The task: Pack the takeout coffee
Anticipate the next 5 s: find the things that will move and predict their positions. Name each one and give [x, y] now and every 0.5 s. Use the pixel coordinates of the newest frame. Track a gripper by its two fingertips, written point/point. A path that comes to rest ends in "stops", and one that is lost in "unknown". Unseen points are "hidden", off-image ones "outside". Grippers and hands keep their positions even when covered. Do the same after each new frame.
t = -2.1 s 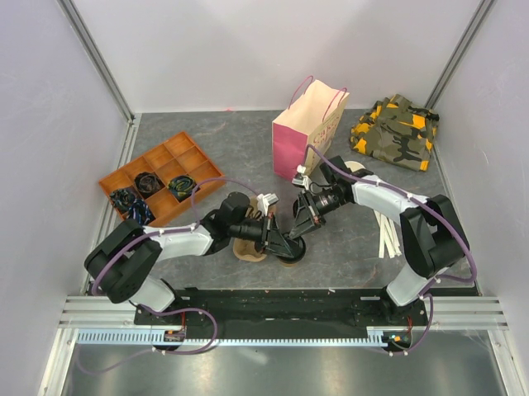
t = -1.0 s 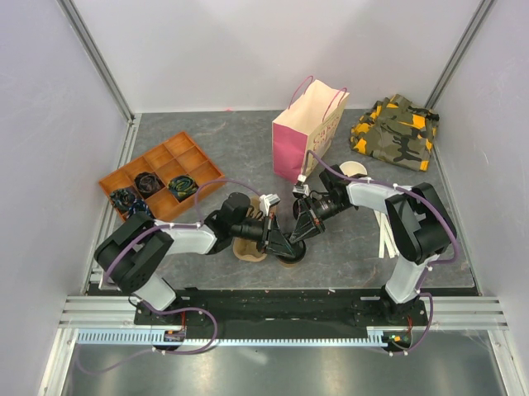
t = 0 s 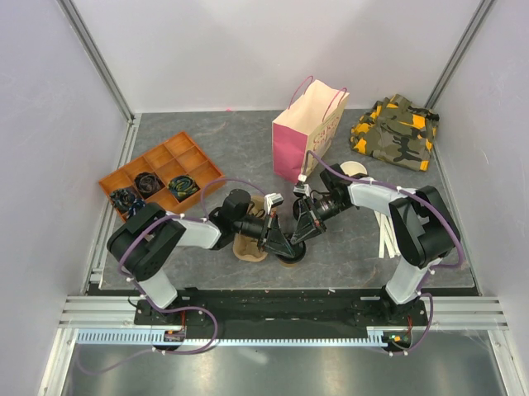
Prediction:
robot's left gripper: [293, 256]/[293, 256] [295, 254]/[295, 254] [292, 249]/[293, 248] [267, 235]/[274, 234] [268, 247]/[277, 245] [272, 247]/[282, 242] [274, 249]/[286, 240] [253, 225]/[263, 216] [244, 222]/[254, 213] [247, 228]/[253, 222] [265, 239]/[268, 238]
robot's right gripper: [292, 242]/[292, 242] [292, 239]/[292, 239] [288, 229]/[290, 229] [299, 225]/[307, 221] [300, 237]/[311, 235] [296, 237]/[309, 234] [299, 232]/[314, 231] [296, 226]/[299, 225] [282, 237]/[283, 236] [279, 244]/[280, 244] [277, 243]/[278, 243]

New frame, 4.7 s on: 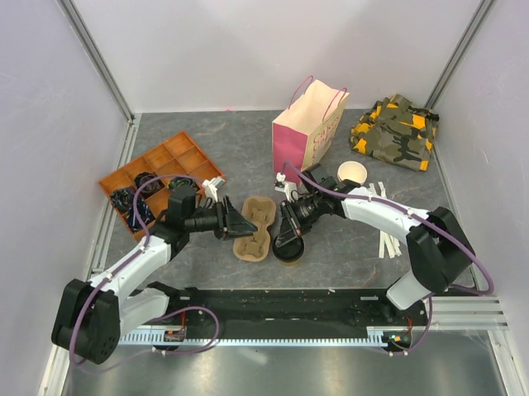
robot's left gripper: [253, 232]/[257, 229] [269, 242]/[271, 241] [291, 242]/[291, 242] [292, 248]/[292, 248] [295, 245]/[295, 245] stops
robot's right gripper: [278, 244]/[279, 244] [278, 241]/[279, 241] [296, 245]/[297, 245] [296, 245]/[297, 245] [300, 247]/[301, 247] [302, 247]/[302, 248] [301, 244]/[301, 244] [297, 234]/[297, 234] [299, 236]/[299, 236] [300, 236]/[300, 236] [302, 217]/[304, 216]

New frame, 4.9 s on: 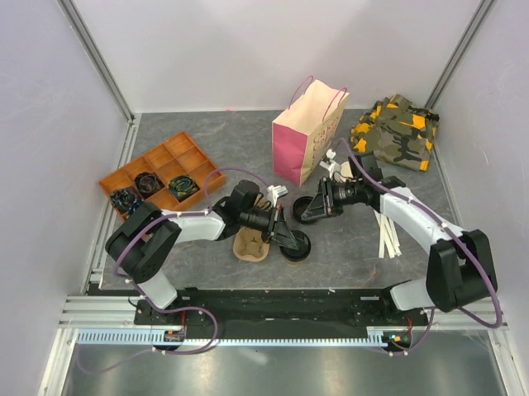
robot's left gripper: [298, 247]/[298, 247] [298, 247]/[298, 247] [298, 247]/[298, 247] [298, 247]/[298, 247] [298, 247]/[298, 247] [298, 247]/[298, 247] [298, 247]/[298, 247] [298, 247]/[298, 247] [295, 243]/[297, 242] [266, 228]/[267, 227] [272, 241]/[272, 241]
robot's right gripper: [303, 217]/[305, 218] [303, 228]/[305, 226] [302, 230]/[302, 229] [300, 225]/[300, 224] [298, 235]/[298, 235] [294, 226]/[294, 226] [298, 232]/[298, 232] [298, 232]/[298, 231] [298, 223]/[301, 218] [292, 246]/[293, 239] [296, 253]/[296, 250]

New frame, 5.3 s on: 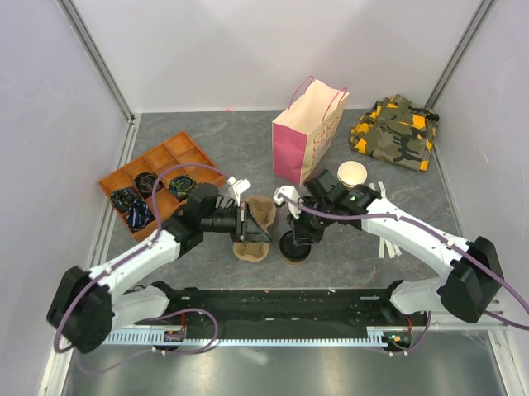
coffee cup with black lid: [295, 247] [295, 247] [295, 247] [295, 247] [295, 247] [295, 247] [295, 247] [295, 247] [295, 247] [298, 247] [316, 247]
robot's left gripper: [271, 239]/[271, 239] [281, 250]/[281, 250] [290, 250]/[290, 250] [292, 252]/[292, 252] [291, 254]/[291, 254] [273, 225]/[279, 242] [242, 212]/[257, 226] [202, 188]/[220, 191] [180, 174]/[196, 171] stops
robot's right gripper: [295, 243]/[296, 241] [296, 245]/[297, 244] [295, 245]/[295, 244] [294, 245]/[295, 244] [294, 245]/[295, 245] [291, 243]/[296, 235] [295, 234]/[306, 216] [284, 241]/[287, 212] [273, 259]/[263, 232] [288, 262]/[278, 240] [310, 266]/[301, 246]

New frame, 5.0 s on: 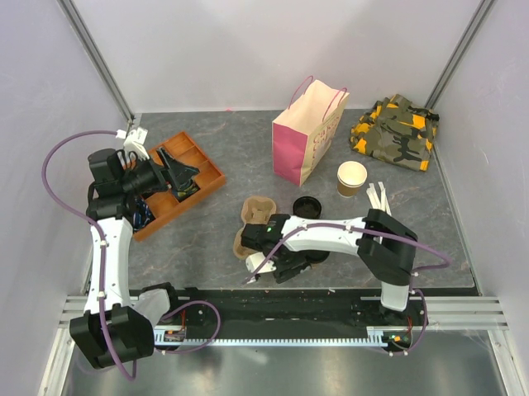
coffee cup with black lid: [314, 247] [342, 238] [359, 230] stops
robot's left gripper: [183, 172]/[198, 170] [185, 174]/[199, 172] [188, 180]/[200, 177] [218, 212]/[232, 212] [200, 194]/[214, 193] [202, 198]/[214, 196] [203, 200]/[215, 198] [209, 198]/[221, 211] [241, 221]/[238, 244] [266, 215]/[261, 232] [264, 219]/[259, 235]
robot's right gripper: [308, 266]/[299, 247] [335, 256]/[329, 236] [351, 247]/[346, 227] [310, 220]/[311, 196] [267, 209]/[271, 194] [264, 211]/[268, 197] [264, 208]/[267, 194] [259, 201]/[264, 187] [265, 138]/[276, 121] [299, 128]/[315, 117] [310, 119]/[328, 108]

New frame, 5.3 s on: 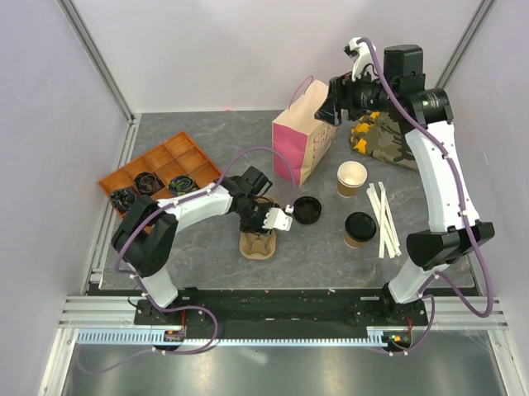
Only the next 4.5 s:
cardboard cup carrier: [259, 228] [256, 224] [250, 228] [246, 230] [244, 229] [235, 209] [225, 191] [218, 182] [213, 179] [211, 177]
pink and cream paper bag: [308, 133] [308, 133] [308, 133] [308, 133] [304, 136] [294, 143] [278, 156] [269, 171] [265, 177] [264, 177]
robot's left gripper: [264, 222]/[260, 234] [259, 218]/[257, 230] [253, 219]/[254, 231] [248, 220]/[250, 232] [247, 219]/[249, 231] [236, 205]/[241, 215] [220, 182]/[227, 188] [215, 179]/[223, 182] [208, 174]/[216, 177] [205, 175]/[214, 178]
robot's right gripper: [316, 115]/[336, 104] [355, 78]/[380, 72] [343, 79]/[362, 73] [336, 91]/[348, 86] [336, 101]/[342, 99] [329, 109]/[329, 109] [311, 123]/[311, 123] [299, 140]/[299, 140] [299, 134]/[308, 138] [293, 112]/[304, 90]

